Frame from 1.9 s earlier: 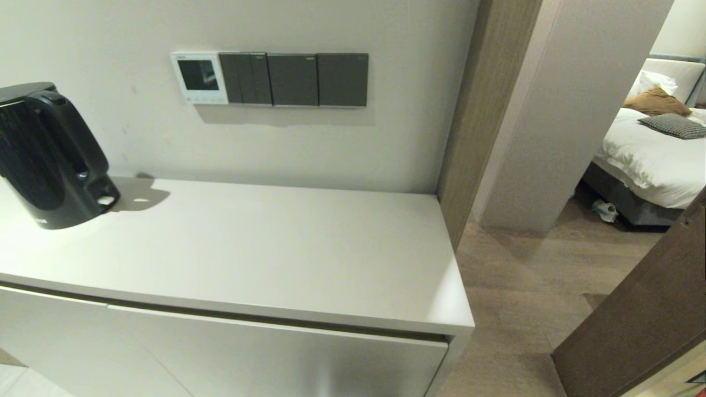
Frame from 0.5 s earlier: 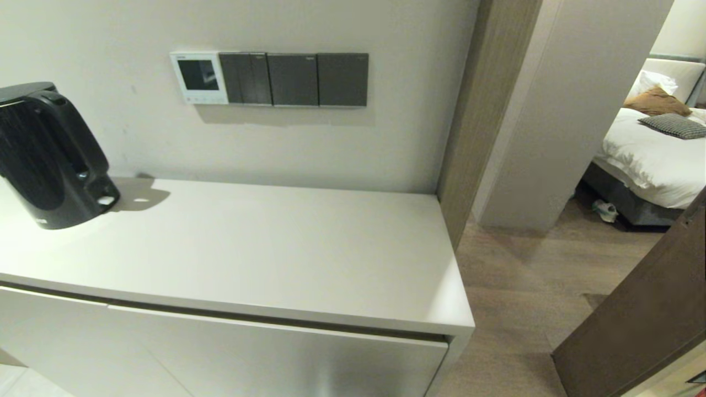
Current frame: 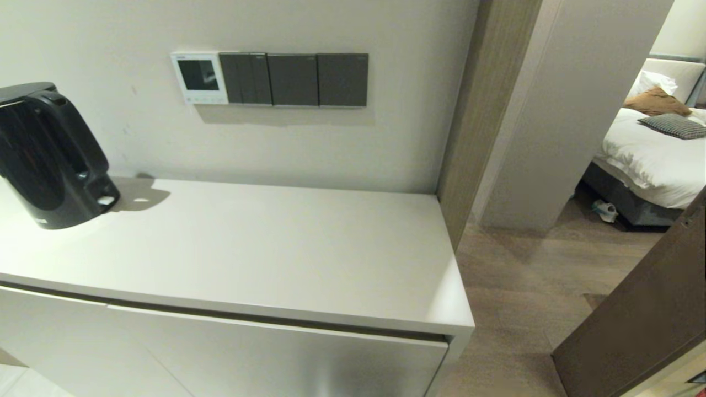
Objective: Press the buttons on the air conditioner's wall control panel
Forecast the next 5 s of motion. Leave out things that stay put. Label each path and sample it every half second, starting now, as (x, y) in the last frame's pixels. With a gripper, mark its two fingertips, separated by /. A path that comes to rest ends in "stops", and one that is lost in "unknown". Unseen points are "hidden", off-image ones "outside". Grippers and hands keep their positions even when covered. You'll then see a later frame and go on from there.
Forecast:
robot's left gripper: outside outside (98, 70)/(100, 69) (194, 82)/(195, 82) (217, 97)/(218, 97) (217, 102)/(218, 102) (213, 98)/(213, 98) (214, 99)/(215, 99) (215, 99)/(216, 99) (207, 97)/(208, 97) (172, 86)/(173, 86)

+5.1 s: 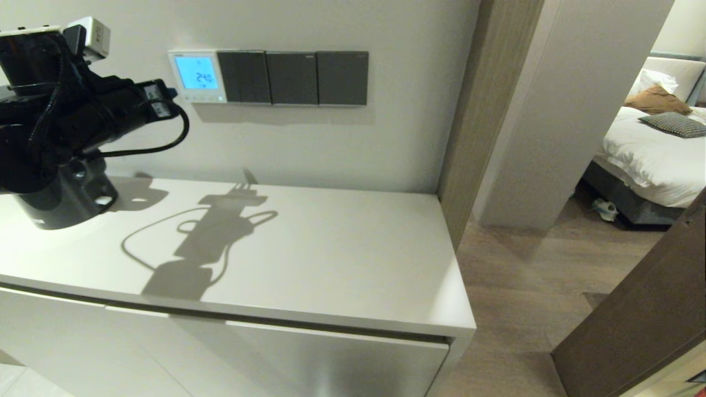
robot's left gripper: (168, 85)/(169, 85) (169, 86)/(170, 86) (177, 91)/(178, 91) (183, 94)/(184, 93) (195, 97)/(195, 96) (200, 94)/(201, 94) stops

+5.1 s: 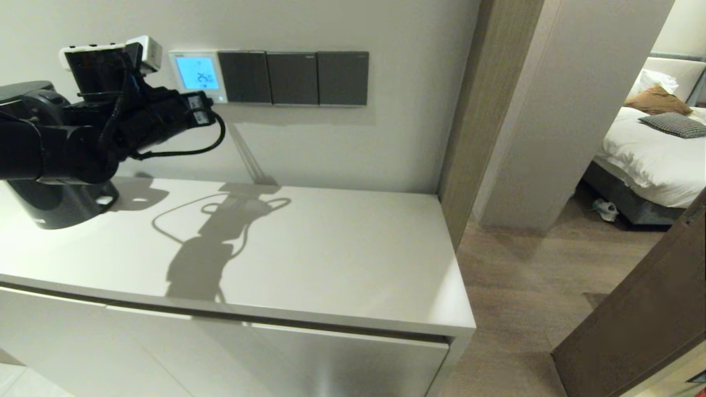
robot's left gripper: (203, 95)/(204, 95) (201, 97)/(202, 97) (172, 70)/(173, 70) (77, 34)/(78, 34) outside outside outside outside outside stops

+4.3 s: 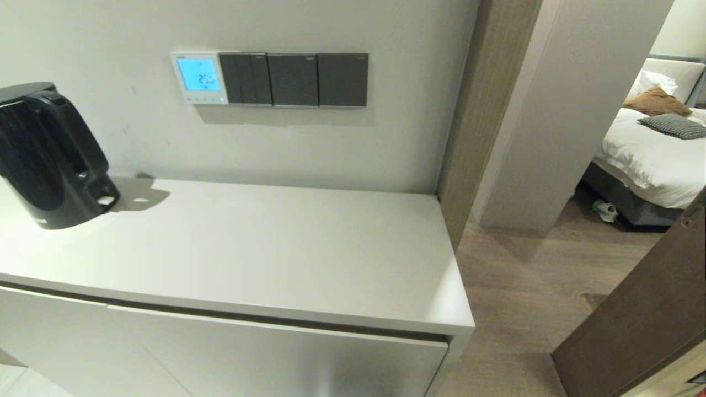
robot's left gripper: outside outside outside outside outside outside outside outside outside (73, 18)/(74, 17) (194, 69)/(195, 69)

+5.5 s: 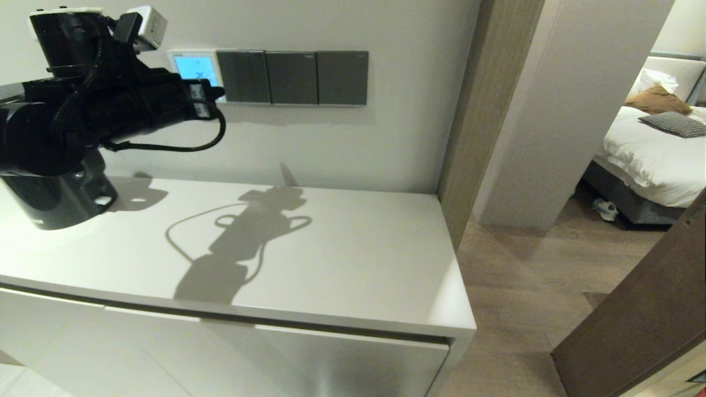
robot's left gripper: (216, 83)/(217, 83) (212, 89)/(213, 89) (213, 92)/(214, 92) (214, 93)/(215, 93) (213, 96)/(214, 96) (214, 97)/(215, 97) (207, 90)/(208, 90) (179, 60)/(180, 60) (101, 21)/(102, 21) outside outside

